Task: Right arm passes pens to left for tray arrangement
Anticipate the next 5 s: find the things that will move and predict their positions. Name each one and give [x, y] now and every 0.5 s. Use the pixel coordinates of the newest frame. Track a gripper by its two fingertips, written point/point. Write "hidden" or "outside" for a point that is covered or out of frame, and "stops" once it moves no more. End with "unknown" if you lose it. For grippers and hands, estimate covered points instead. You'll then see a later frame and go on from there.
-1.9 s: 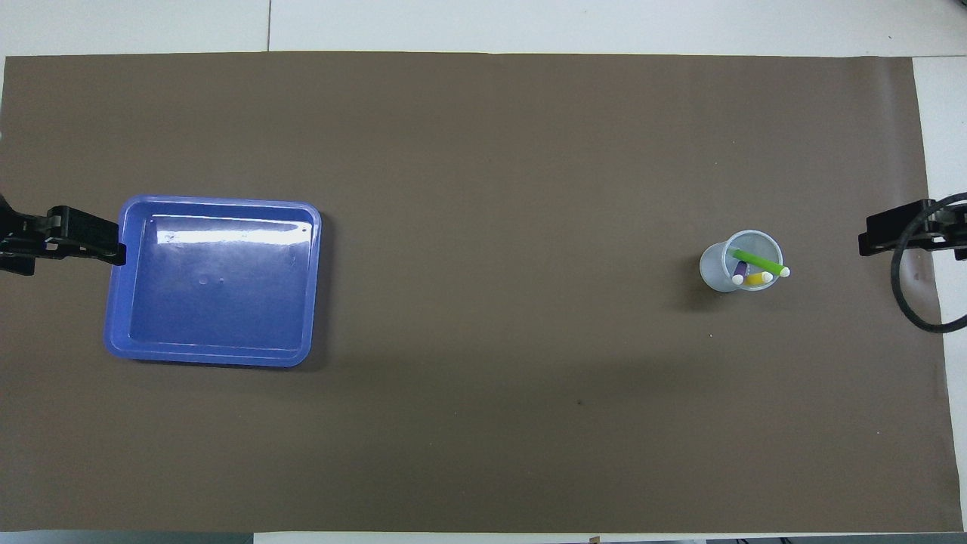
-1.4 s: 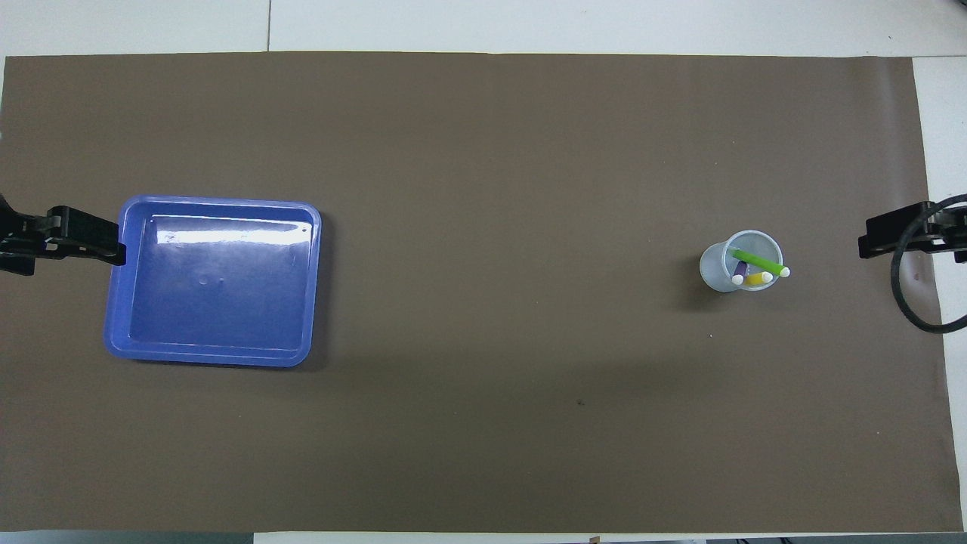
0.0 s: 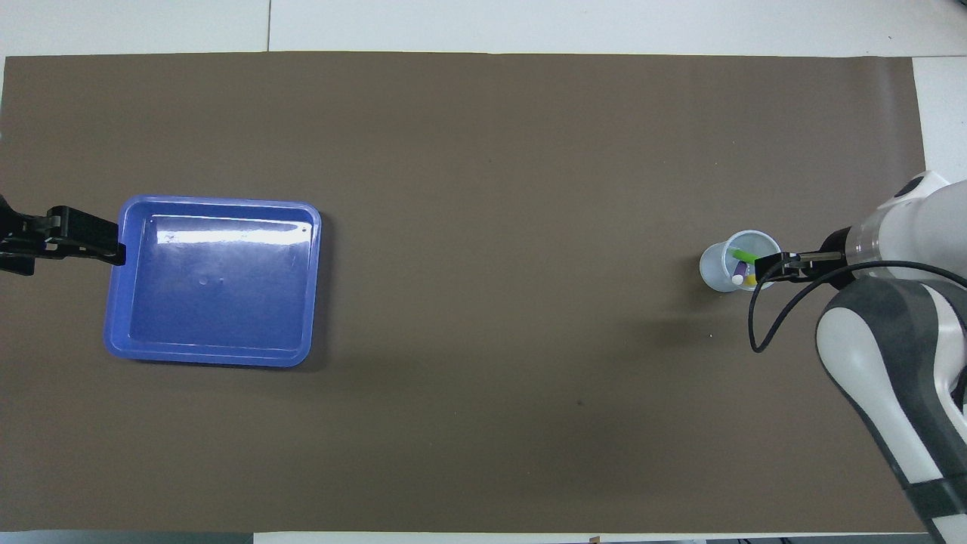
yellow pen: [751, 278] [751, 278] [751, 278] [751, 278] [774, 281] [767, 286] [669, 288] [536, 286] [408, 284] [372, 288] [348, 289]
robot's left gripper: [116, 254]/[28, 264] [137, 275]/[55, 284] [198, 313]/[131, 325] [211, 309]/[148, 323] [221, 301]/[163, 321] [218, 249]/[196, 296] [254, 237]/[248, 295] [297, 231]/[296, 296] [326, 212]/[333, 282] [326, 224]/[334, 292] [324, 230]/[333, 297]
robot's right gripper: [813, 275]/[757, 275] [791, 279]/[752, 280] [782, 273]/[745, 275] [767, 275]/[756, 276] [793, 270]/[781, 270] [823, 284]/[810, 284] [691, 273]/[681, 266] [528, 259]/[522, 247] [425, 296]/[420, 283] [397, 295]/[393, 282] [376, 297]/[372, 282]

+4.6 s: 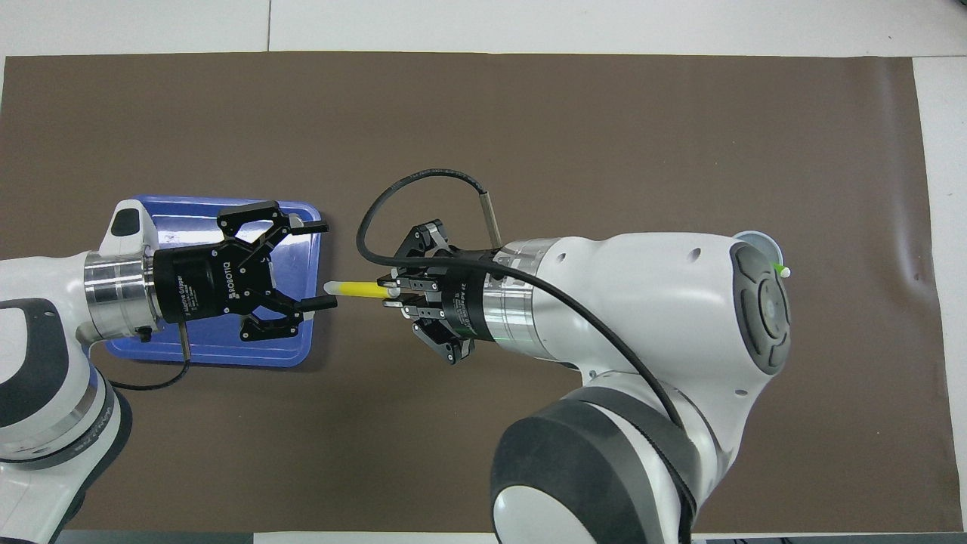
yellow pen: [364, 289] [345, 289] [339, 287] [337, 282] [335, 278] [332, 274] [325, 268] [305, 273] [272, 286] [247, 286] [249, 280]
robot's left gripper: [325, 226]/[333, 294] [325, 233]/[333, 293] [317, 233]/[326, 290] [323, 248]/[329, 283] [324, 263]/[327, 277] [323, 262]/[325, 277] [314, 254]/[317, 268] [297, 257]/[297, 270] [261, 257]/[253, 264] [254, 258]/[243, 259] [258, 255]/[248, 254]
robot's right gripper: [393, 296]/[389, 282] [375, 295]/[370, 281] [367, 293]/[362, 279] [367, 287]/[363, 273] [365, 286]/[361, 271] [364, 284]/[360, 270] [443, 287]/[416, 221] [618, 263]/[565, 208] [787, 234]/[718, 209] [873, 226]/[793, 213] [907, 241]/[821, 230]

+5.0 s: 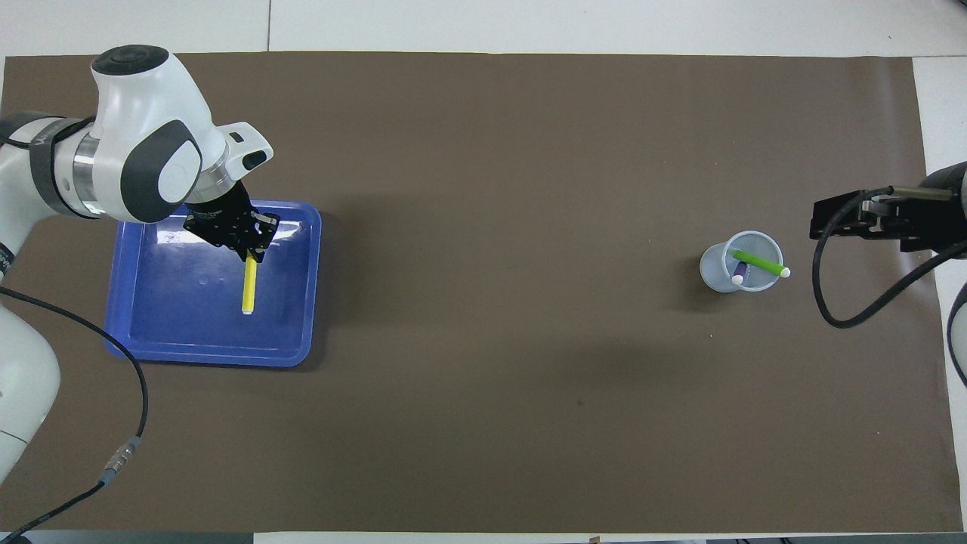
green pen: [759, 263] [759, 263] [759, 263] [759, 263] [759, 263] [759, 263] [759, 263] [759, 263] [759, 263] [739, 262] [748, 251]
robot's left gripper: [258, 255]/[248, 254] [264, 250]/[254, 250] [268, 253]/[245, 252] [277, 247]/[223, 245] [275, 246]/[222, 244] [260, 217]/[204, 228] [250, 185]/[203, 226] [230, 188]/[205, 248] [242, 220]/[233, 285] [252, 244]/[250, 310] [252, 247]/[251, 313]
robot's right gripper: [907, 241]/[821, 230] [935, 241]/[849, 232] [856, 248]/[782, 244] [808, 259]/[744, 256] [776, 270]/[720, 275] [760, 275]/[726, 279] [751, 272]/[729, 275] [752, 274]/[735, 276] [754, 276]/[736, 278] [752, 280]/[741, 281] [770, 277]/[759, 278]

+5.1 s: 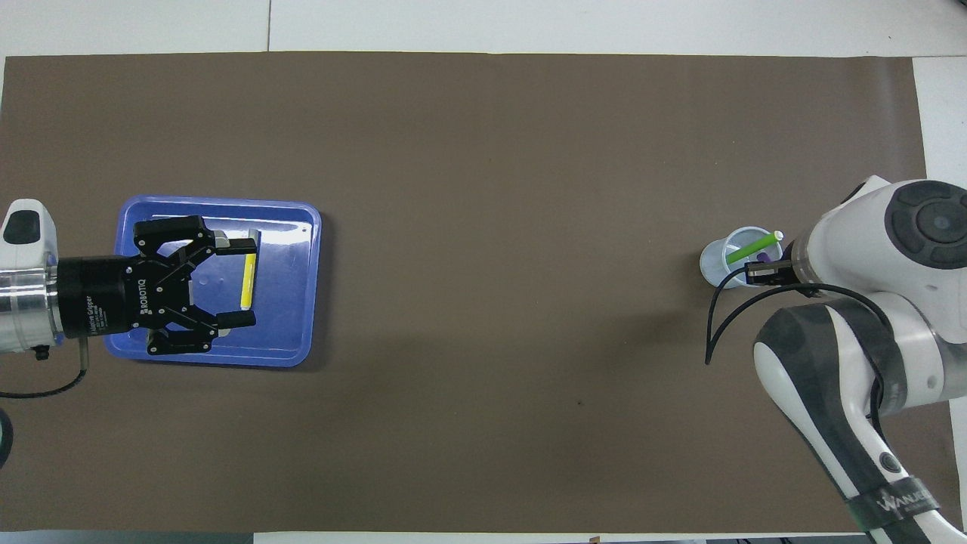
purple pen: [762, 264] [778, 271] [716, 281] [598, 270] [468, 271] [401, 288] [381, 291] [366, 294] [364, 295] [369, 289] [371, 286]
robot's left gripper: [252, 246]/[251, 313] [247, 236]/[249, 305] [252, 220]/[261, 294] [281, 197]/[298, 274] [310, 188]/[330, 266] [336, 191]/[353, 270] [360, 210]/[371, 284] [366, 226]/[371, 294] [349, 232]/[353, 296] [362, 260]/[362, 282] [360, 265]/[360, 281]
robot's right gripper: [781, 276]/[769, 277] [804, 292]/[790, 291] [713, 298]/[704, 293] [570, 282]/[564, 275] [474, 291]/[468, 282] [430, 311]/[423, 303] [412, 312]/[404, 304] [393, 318]/[384, 310] [392, 318]/[384, 310] [396, 309]/[388, 301] [396, 309]/[388, 301]

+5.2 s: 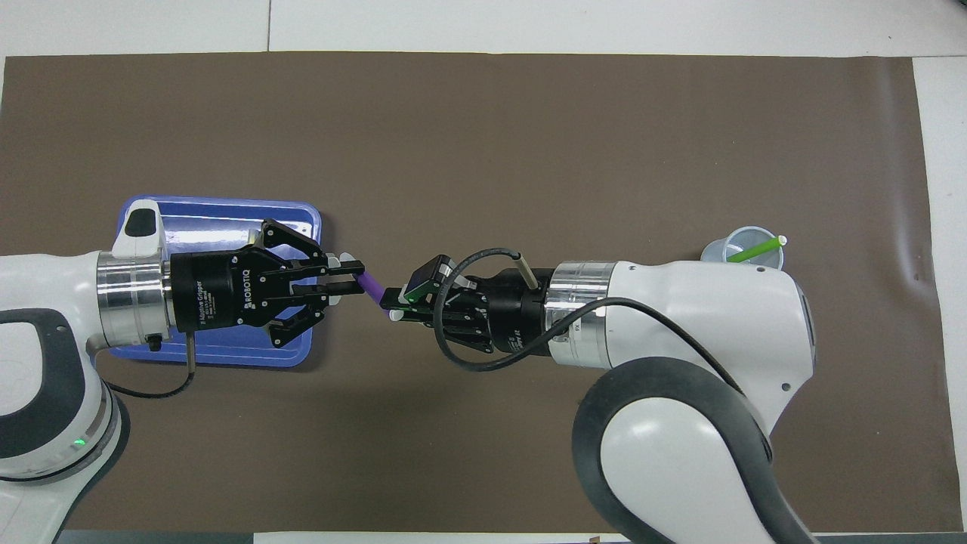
purple pen: [370, 286] [370, 285] [367, 280] [368, 279] [306, 277] [219, 281] [187, 284] [196, 278] [194, 283] [197, 284] [188, 284]
robot's left gripper: [360, 266]/[360, 281] [360, 266]/[360, 281] [359, 265]/[359, 280] [344, 258]/[345, 273] [271, 257]/[270, 270] [195, 259]/[188, 267] [181, 255]/[170, 259] [202, 258]/[191, 259] [198, 266]/[188, 267] [204, 269]/[189, 269] [217, 262]/[163, 264]
robot's right gripper: [396, 309]/[388, 301] [396, 309]/[387, 300] [414, 331]/[374, 288] [467, 302]/[418, 266] [602, 252]/[549, 226] [724, 218]/[662, 200] [818, 213]/[748, 200] [871, 227]/[792, 216] [898, 226]/[818, 214] [908, 228]/[828, 225] [875, 227]/[806, 232]

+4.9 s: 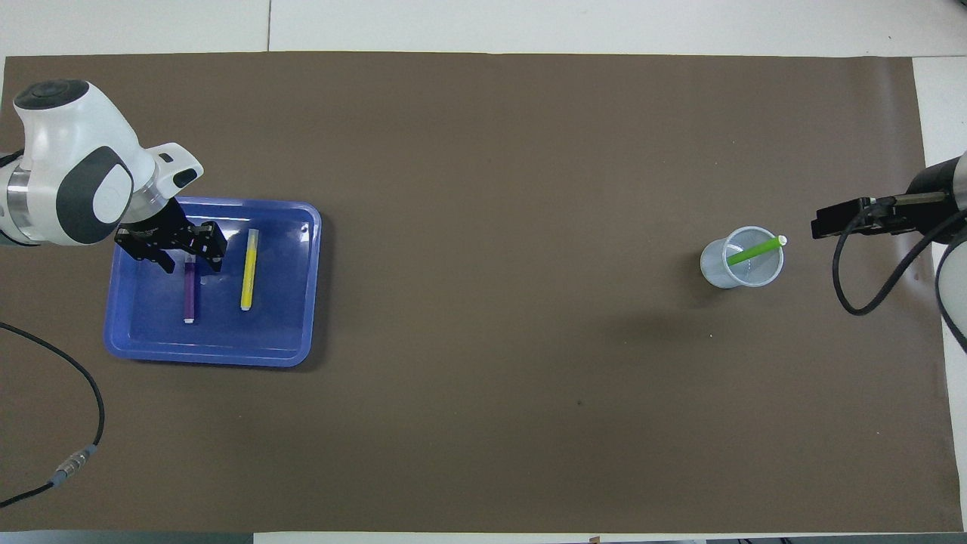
green pen: [754, 251] [754, 251] [754, 251] [754, 251] [754, 251] [754, 251] [753, 252] [758, 253] [771, 261] [631, 253] [474, 244]
robot's left gripper: [217, 263]/[165, 265] [216, 262]/[161, 264] [222, 235]/[165, 242] [227, 194]/[175, 233] [237, 185]/[202, 243] [240, 204]/[212, 266] [240, 206]/[212, 268] [235, 202]/[211, 266] [238, 190]/[235, 261] [253, 189]/[260, 263] [288, 217]/[299, 291]
robot's right gripper: [881, 227]/[810, 231] [851, 234]/[789, 237] [816, 238]/[761, 240] [798, 239]/[757, 240] [782, 239]/[762, 240] [773, 237]/[762, 238] [770, 235]/[759, 235] [805, 230]/[793, 231] [773, 237]/[761, 234] [610, 233]/[603, 222] [479, 236]/[474, 221]

